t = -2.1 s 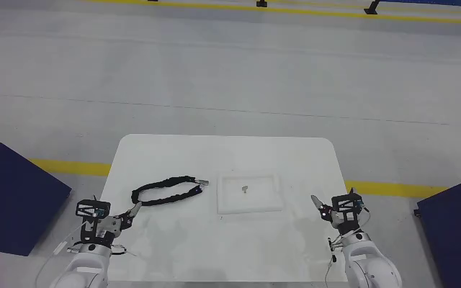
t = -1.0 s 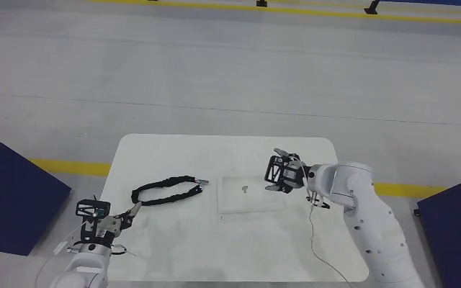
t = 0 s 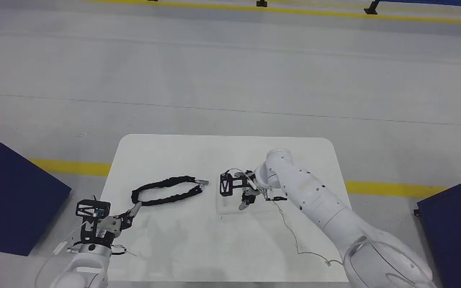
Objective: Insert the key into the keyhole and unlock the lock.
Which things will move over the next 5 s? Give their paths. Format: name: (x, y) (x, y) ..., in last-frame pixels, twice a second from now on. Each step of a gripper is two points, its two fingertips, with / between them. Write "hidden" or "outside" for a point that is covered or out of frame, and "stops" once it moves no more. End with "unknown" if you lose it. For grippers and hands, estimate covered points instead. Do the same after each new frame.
white foam tray: (249, 194) (249, 194) (249, 194) (250, 192) (249, 189) (251, 191) (251, 200) (254, 202) (257, 203) stops
robot's right gripper: (241, 212)/(239, 175) (239, 205)/(241, 173) (239, 196)/(240, 179) (241, 192)/(242, 187) (241, 188)/(241, 187) (244, 190)/(244, 190) (245, 200)/(245, 199) (250, 200)/(251, 200) (254, 205)/(254, 204) (254, 207)/(254, 207) (252, 200)/(252, 199)

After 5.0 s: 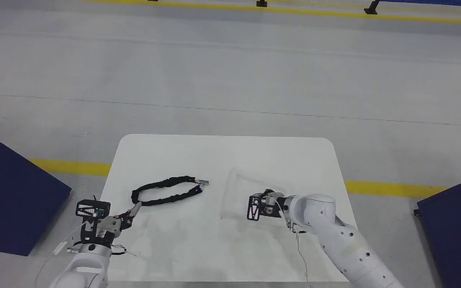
small silver key: hidden hidden hidden (268, 198) (279, 206) (283, 207) stops
robot's left gripper: (96, 196)/(143, 202) (96, 196)/(143, 202) (96, 196)/(143, 202) (96, 196)/(143, 202) (96, 196)/(143, 202) (94, 194)/(142, 201) (144, 161)/(178, 187) (173, 163)/(192, 192) (177, 165)/(191, 185) (179, 174)/(186, 186) (177, 177)/(184, 188)
robot's right gripper: (252, 200)/(252, 199) (258, 205)/(258, 204) (256, 195)/(256, 194) (270, 195)/(270, 195) (285, 201)/(285, 201) stops

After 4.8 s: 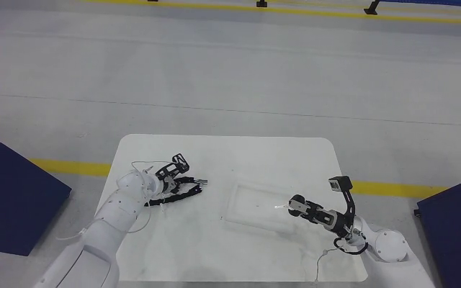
black chain lock with silver cylinder: (169, 191) (167, 187) (166, 184) (165, 183) (165, 190) (170, 200) stops
robot's left gripper: (177, 174)/(185, 186) (178, 177)/(183, 185) (180, 170)/(180, 171) (183, 153)/(183, 153) (176, 172)/(176, 173) (187, 188)/(187, 189) (185, 198)/(186, 199) (181, 207)/(181, 207) (178, 199)/(181, 210) (168, 192)/(180, 213) (163, 190)/(188, 216)

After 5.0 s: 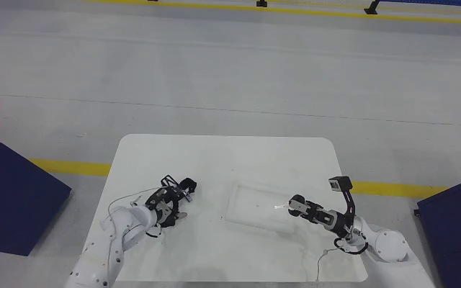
black chain lock with silver cylinder: (171, 202) (173, 201) (174, 201) (174, 201) (175, 202) (176, 202) (176, 202) (177, 201) (179, 198) stops
robot's left gripper: (163, 190)/(188, 216) (166, 193)/(188, 212) (173, 197)/(183, 205) (177, 198)/(177, 198) (171, 193)/(188, 209) (179, 195)/(190, 205) (179, 197)/(189, 207) (184, 201)/(184, 202) (186, 184)/(186, 185) (183, 170)/(184, 171) (180, 167)/(180, 168)

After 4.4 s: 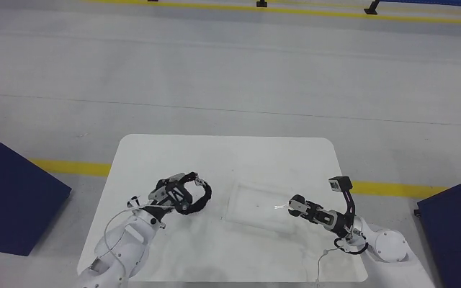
small silver key: (283, 207) (283, 207) (283, 207) (283, 207) (283, 207) (283, 207) (283, 207) (283, 207) (280, 209) (275, 212) (271, 215)
black chain lock with silver cylinder: (181, 198) (182, 196) (182, 194) (183, 192) (183, 193) (188, 194) (194, 196) (196, 198) (200, 201) (203, 204) (207, 208)
robot's left gripper: (184, 173)/(185, 173) (180, 167)/(181, 168) (175, 161)/(176, 161) (171, 159)/(172, 159) (172, 159)/(173, 160) (175, 163)/(176, 163) (188, 168)/(189, 168) (191, 167)/(191, 167) (198, 172)/(198, 172) (209, 178)/(209, 179) (208, 177)/(208, 177)

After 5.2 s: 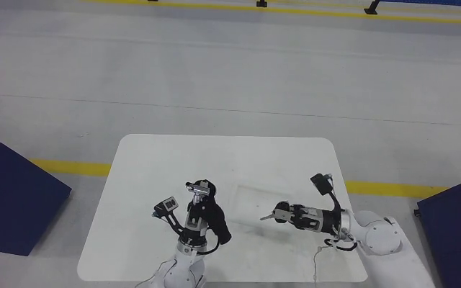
small silver key: (269, 217) (259, 211) (249, 206) (249, 206) (249, 206) (249, 203) (248, 199) (247, 199) (242, 200) (237, 199) (235, 200)
robot's left gripper: (207, 179)/(206, 179) (212, 187)/(212, 188) (211, 185)/(211, 186) (219, 183)/(220, 184) (218, 182)/(218, 182) (215, 179)/(216, 180) (213, 176)/(213, 177) (212, 177)/(212, 178) (206, 176)/(207, 177) stops
robot's right gripper: (273, 211)/(273, 211) (253, 200)/(253, 200) (253, 199)/(253, 199) (253, 199)/(253, 199) (253, 199)/(253, 199) (256, 195)/(256, 196) (253, 193)/(253, 193) (252, 193)/(252, 193) (247, 194)/(246, 194) (242, 192)/(241, 193) (240, 194)/(240, 195)

